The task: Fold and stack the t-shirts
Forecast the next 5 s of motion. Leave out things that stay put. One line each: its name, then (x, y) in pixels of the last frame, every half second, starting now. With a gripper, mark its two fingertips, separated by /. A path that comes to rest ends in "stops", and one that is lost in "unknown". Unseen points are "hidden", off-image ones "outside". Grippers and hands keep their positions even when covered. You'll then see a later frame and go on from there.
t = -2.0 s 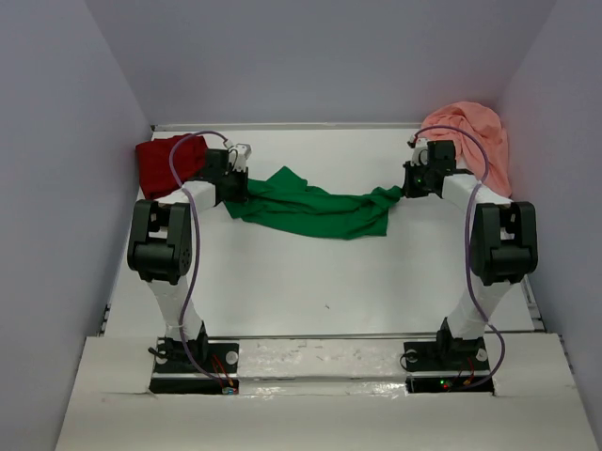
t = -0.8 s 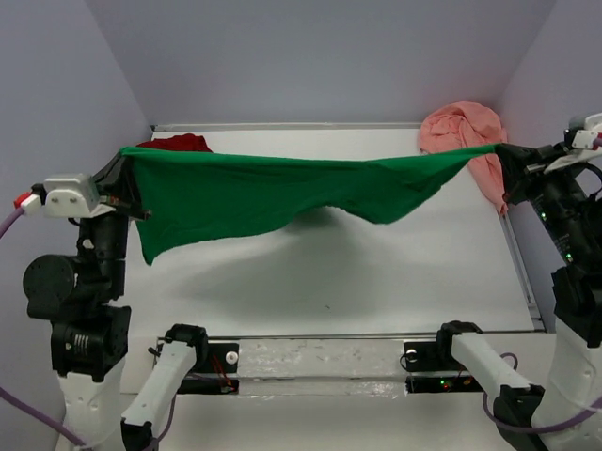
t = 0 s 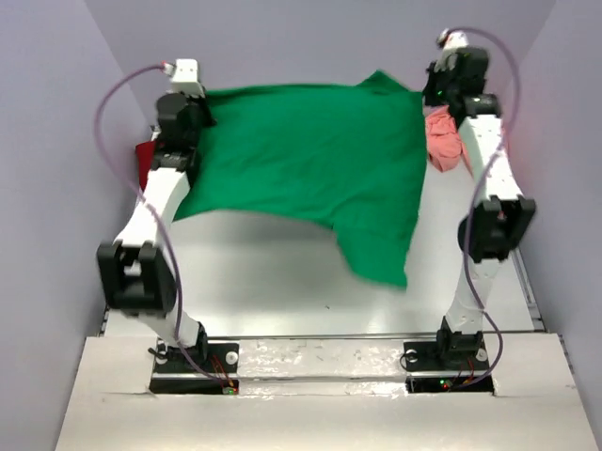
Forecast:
green t-shirt: (315, 164) (317, 168) (295, 144) (304, 233) (303, 275) (319, 226) (318, 182) stops
left gripper: (204, 101)/(208, 101) (220, 134)/(224, 134) (169, 119)/(174, 119) (134, 181)/(139, 181) (157, 186)/(161, 188) (225, 155)/(229, 155) (229, 143)/(232, 143) (226, 171)/(230, 171) (197, 162)/(233, 165) (190, 143)/(235, 145) (208, 182)/(241, 187)
right gripper: (423, 93)/(427, 94) (414, 111)/(417, 112) (464, 99)/(467, 100) (494, 174)/(498, 175) (472, 185)/(476, 185) (426, 138)/(430, 140) (400, 120)/(403, 121) (389, 145)/(393, 146) (392, 149)/(418, 148) (388, 165)/(421, 163) (383, 172)/(418, 170)

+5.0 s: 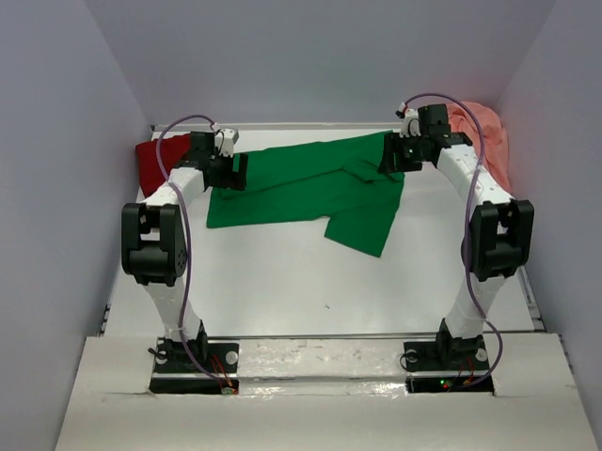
left gripper: (209, 185)/(242, 190) (201, 195)/(240, 202) (201, 205)/(239, 213) (201, 208)/(239, 216) (204, 196)/(240, 201) (206, 190)/(241, 193) (207, 193)/(241, 195) (207, 195)/(242, 196) (208, 197)/(242, 198) (207, 194)/(241, 195) (209, 193)/(242, 193)
right gripper: (383, 173)/(418, 170) (388, 184)/(415, 177) (386, 190)/(414, 181) (380, 198)/(410, 189) (376, 202)/(407, 193) stops

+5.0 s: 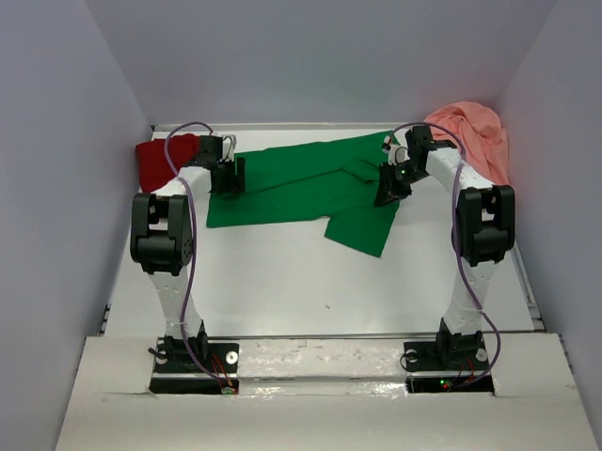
left gripper: (209, 193)/(242, 193) (212, 195)/(240, 195) (225, 196)/(229, 196) (224, 196)/(229, 196) (223, 195)/(227, 195) (222, 191)/(227, 191) (222, 191)/(227, 191) (222, 192)/(227, 192) (222, 192)/(227, 192) (221, 184)/(226, 184) (218, 150)/(223, 150)
right gripper: (377, 205)/(408, 195) (378, 203)/(409, 193) (378, 205)/(409, 194) (378, 208)/(409, 197) (378, 206)/(409, 196) (377, 194)/(408, 185) (383, 182)/(410, 176) (389, 177)/(414, 171) (395, 174)/(400, 174) (395, 168)/(400, 168) (393, 135)/(397, 136)

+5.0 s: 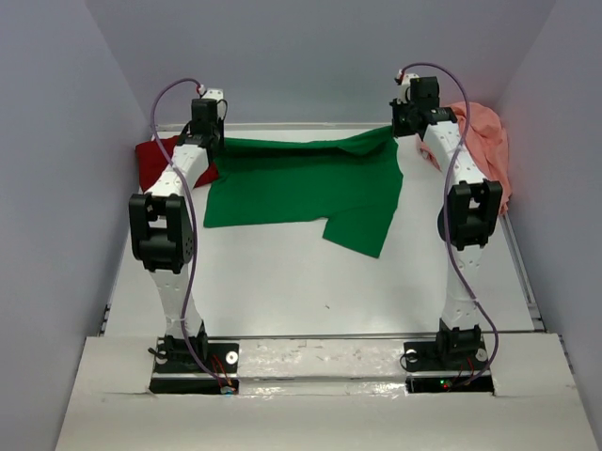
left gripper: (218, 149)/(223, 149) (219, 163)/(224, 163) (219, 181)/(229, 181) (203, 190)/(235, 192) (200, 207)/(234, 210) (196, 218)/(231, 222) (189, 219)/(226, 222) (178, 225)/(217, 225) (177, 226)/(217, 226) (183, 228)/(217, 229) (206, 229)/(211, 229)
right gripper: (393, 134)/(397, 135) (390, 146)/(394, 147) (388, 160)/(400, 160) (381, 172)/(419, 168) (380, 185)/(418, 182) (380, 195)/(416, 192) (381, 199)/(414, 196) (383, 202)/(413, 199) stops

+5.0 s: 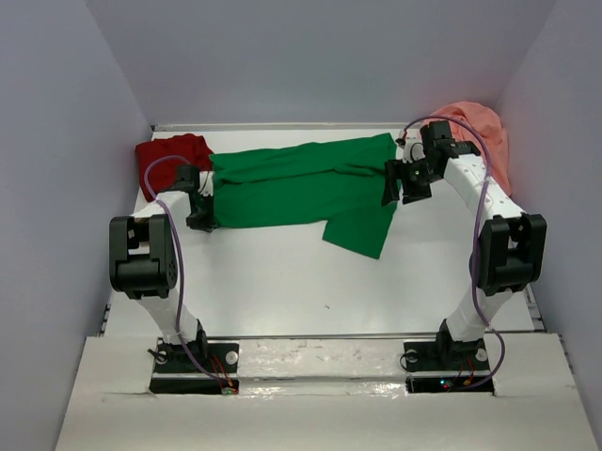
right gripper: (383, 205)/(409, 202) (378, 223)/(400, 224) (373, 241)/(391, 245) (372, 255)/(388, 260) (375, 251)/(390, 254) (378, 247)/(392, 247) (378, 246)/(392, 245) (376, 250)/(388, 249) (374, 254)/(386, 253) (374, 258)/(386, 256) (371, 251)/(383, 248)

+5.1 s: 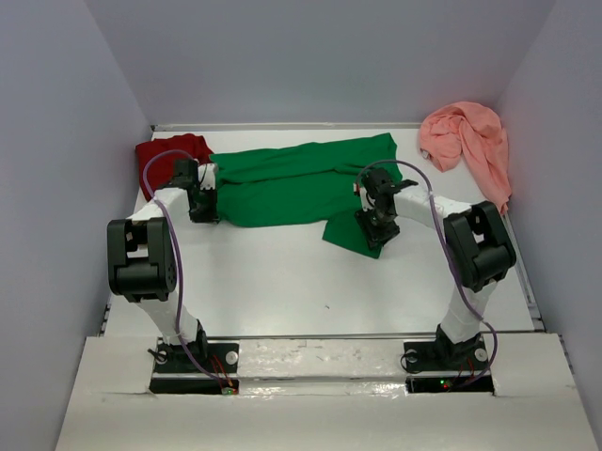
green t-shirt: (314, 189) (315, 188) (316, 186) (314, 175) (314, 167) (315, 160) stops
left gripper: (211, 222)/(215, 222) (211, 221)/(215, 221) (209, 210)/(213, 210) (207, 171)/(211, 171) (211, 158)/(214, 158) (212, 145)/(221, 145) (209, 152)/(242, 152) (211, 168)/(244, 169) (211, 172)/(245, 173) stops
right gripper: (371, 248)/(382, 245) (374, 242)/(377, 241) (377, 235)/(381, 234) (376, 185)/(380, 185) (382, 157)/(385, 158) (386, 136)/(395, 136) (372, 151)/(401, 146) (365, 166)/(395, 162) (346, 171)/(376, 165) stops

